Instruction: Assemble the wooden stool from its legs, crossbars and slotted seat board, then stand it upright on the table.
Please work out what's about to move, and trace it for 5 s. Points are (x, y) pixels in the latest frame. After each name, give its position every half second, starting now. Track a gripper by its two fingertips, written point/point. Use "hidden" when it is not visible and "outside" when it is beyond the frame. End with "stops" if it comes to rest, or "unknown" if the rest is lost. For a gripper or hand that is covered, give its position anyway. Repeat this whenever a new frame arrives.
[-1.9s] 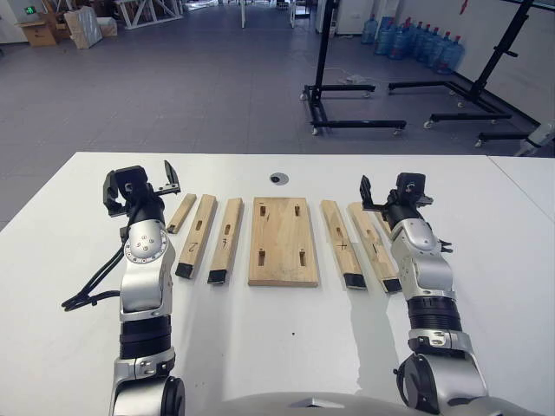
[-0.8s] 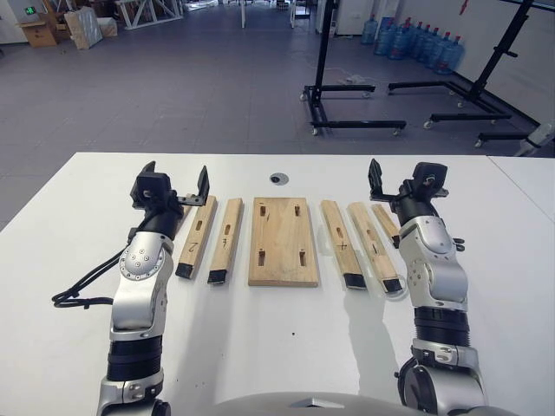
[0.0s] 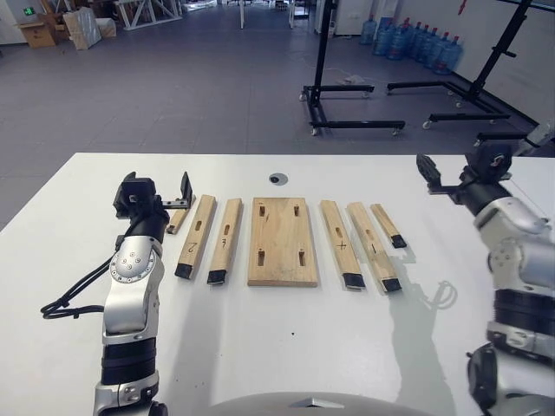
short wooden crossbar: (388, 225) (388, 225) (388, 225) (388, 226) (375, 184) (318, 165) (273, 184) (261, 190) (250, 195) (249, 197) (248, 200)
left gripper: (134, 172)/(186, 172) (139, 176)/(189, 176) (144, 177)/(193, 177) (145, 177)/(194, 177) (181, 171)/(217, 165) (238, 165)/(254, 157) (255, 166)/(265, 162) (252, 169)/(264, 163) (249, 172)/(261, 166) (243, 176)/(255, 170) (238, 180)/(248, 174)
right gripper: (419, 155)/(475, 154) (386, 211)/(430, 206) (376, 225)/(414, 218) (380, 228)/(402, 223) (371, 191)/(388, 184) (316, 177)/(329, 168) (274, 197)/(285, 187) (264, 204)/(274, 192) (254, 211)/(265, 197) (252, 217)/(264, 201) (249, 224)/(264, 205)

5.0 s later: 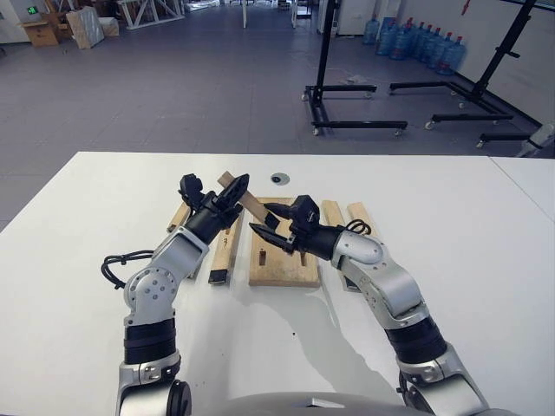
short wooden crossbar: (248, 200) (165, 201) (180, 198) (183, 201) (187, 203) (193, 207) (198, 208) (200, 208) (200, 208) (202, 209) (196, 210)
left gripper: (238, 180)/(248, 174) (159, 180)/(165, 179) (176, 179)/(183, 177) (179, 182)/(185, 180) (182, 186)/(189, 184) (188, 190)/(196, 188) (194, 191)/(202, 188) (185, 209)/(210, 209) (175, 118)/(207, 119) (183, 103)/(214, 103) (182, 139)/(209, 139)
right gripper: (249, 224)/(264, 205) (293, 205)/(321, 185) (284, 206)/(311, 190) (280, 209)/(308, 192) (277, 211)/(305, 194) (276, 214)/(304, 197) (274, 217)/(302, 199) (273, 218)/(300, 199) (271, 217)/(299, 199) (270, 217)/(298, 198) (274, 213)/(301, 196)

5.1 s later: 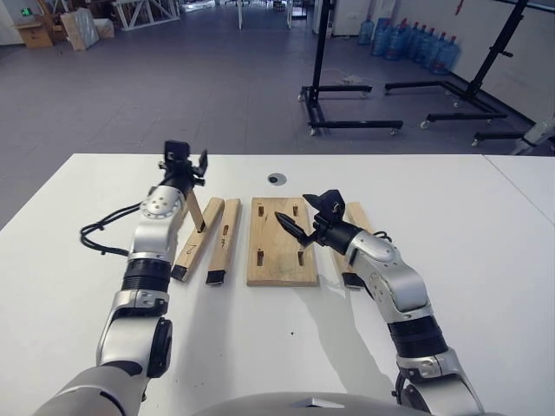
short wooden crossbar: (194, 210) (200, 209) (203, 210) (203, 210) (202, 210) (202, 210) (202, 152) (201, 95) (213, 96) (229, 112) (244, 129)
wooden leg marked 2: (198, 239) (199, 239) (200, 238) (200, 239) (200, 239) (199, 239) (225, 180) (250, 120) (266, 122) (279, 138) (292, 155)
left gripper: (180, 150)/(206, 150) (117, 136)/(141, 137) (161, 252)/(192, 263) (168, 251)/(195, 259) (174, 250)/(199, 255) (180, 249)/(203, 251) (206, 202)/(224, 202) (232, 156)/(245, 154) (247, 159)/(259, 157) (258, 175)/(272, 174) (270, 190)/(284, 190)
right gripper: (275, 212)/(303, 195) (300, 209)/(330, 194) (311, 205)/(342, 192) (307, 206)/(337, 192) (302, 206)/(332, 192) (297, 206)/(328, 192) (307, 168)/(325, 148) (316, 131)/(321, 104) (308, 124)/(313, 97) (296, 125)/(304, 99) (283, 126)/(294, 101)

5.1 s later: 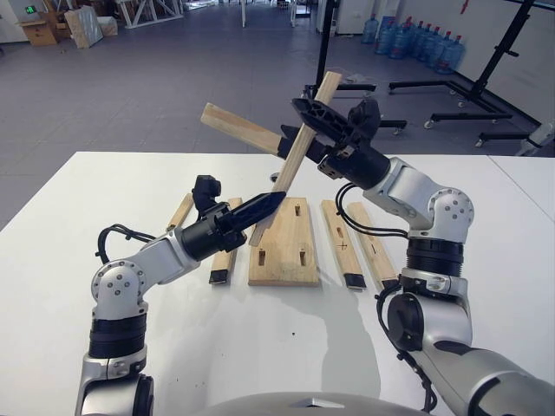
short wooden crossbar: (247, 132) (246, 130) (259, 133) (296, 134) (285, 147) (274, 161) (274, 167) (275, 162) (269, 169) (270, 185) (271, 185)
wooden leg marked 2: (295, 159) (294, 157) (306, 157) (336, 148) (323, 158) (310, 168) (308, 172) (312, 166) (306, 172) (307, 185) (308, 187)
slotted wooden seat board: (283, 242) (283, 242) (283, 242) (283, 242) (283, 242) (283, 242) (280, 244) (277, 245) (277, 245) (274, 252) (267, 252)
left gripper: (272, 193)/(286, 193) (272, 192)/(286, 192) (266, 194)/(280, 194) (228, 196)/(242, 196) (230, 217)/(251, 223) (232, 237)/(260, 249) (232, 241)/(263, 255) (232, 235)/(263, 248) stops
right gripper: (281, 127)/(292, 101) (284, 122)/(289, 109) (296, 126)/(299, 114) (328, 132)/(325, 121) (310, 148)/(312, 134) (292, 164)/(298, 148) (289, 168)/(297, 153) (292, 161)/(300, 148) (286, 172)/(294, 155) (288, 187)/(293, 169) (290, 187)/(295, 172)

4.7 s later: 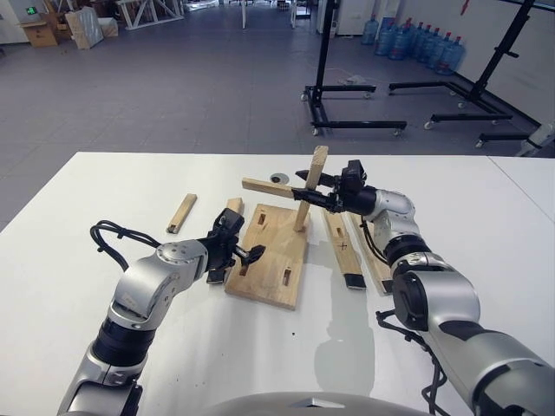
short wooden crossbar: (271, 189) (271, 183) (272, 178) (278, 176) (278, 175) (279, 175) (280, 176) (286, 177) (284, 177) stops
wooden leg marked 2: (310, 188) (307, 186) (306, 185) (311, 185) (312, 185) (313, 185) (313, 185) (319, 178) (317, 175) stops
wooden leg marked 3: (225, 241) (219, 240) (214, 239) stops
slotted wooden seat board: (271, 256) (264, 250) (257, 246) (256, 247) (255, 247) (255, 247) (256, 248) (282, 250) (290, 253) stops
left gripper: (234, 234)/(265, 247) (235, 233)/(266, 247) (235, 232)/(266, 246) (229, 227)/(260, 239) (197, 198)/(229, 208) (166, 170)/(197, 177) (169, 172)/(199, 178) (170, 178)/(201, 185) (171, 177)/(201, 183) (129, 193)/(164, 189) (114, 192)/(148, 183)
right gripper: (291, 190)/(296, 172) (289, 186)/(294, 172) (286, 188)/(293, 177) (277, 214)/(288, 201) (249, 236)/(261, 213) (222, 257)/(235, 225) (231, 274)/(238, 233) (288, 284)/(283, 243) (310, 225)/(315, 186) (354, 233)/(384, 217) (358, 257)/(389, 248)

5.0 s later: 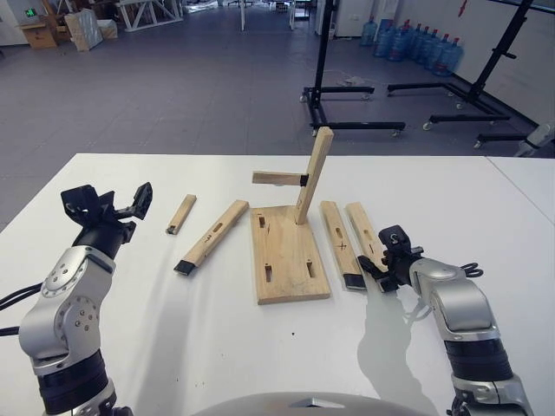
slotted wooden seat board: (288, 254) (288, 254) (288, 254) (288, 254) (288, 254) (288, 254) (288, 254) (288, 254) (303, 255) (312, 257) (310, 257)
wooden leg marked 1: (372, 247) (372, 248) (318, 192) (276, 161) (263, 178) (261, 185) (240, 180) (207, 162) (210, 165) (217, 174) (219, 166)
left gripper: (114, 192)/(148, 183) (109, 198)/(144, 187) (196, 168)/(216, 166) (254, 146)/(265, 148) (256, 141)/(266, 138) (254, 146)/(263, 143) (235, 149)/(246, 147) (206, 140)/(220, 141) (210, 144)/(225, 146) (214, 153)/(234, 158) (218, 145)/(235, 149)
right gripper: (358, 257)/(389, 248) (367, 259)/(388, 255) (325, 222)/(340, 213) (292, 203)/(303, 189) (280, 217)/(291, 202) (282, 224)/(290, 208) (301, 253)/(302, 220) (290, 280)/(293, 233) (307, 283)/(299, 236) (324, 277)/(315, 230) (322, 259)/(323, 212)

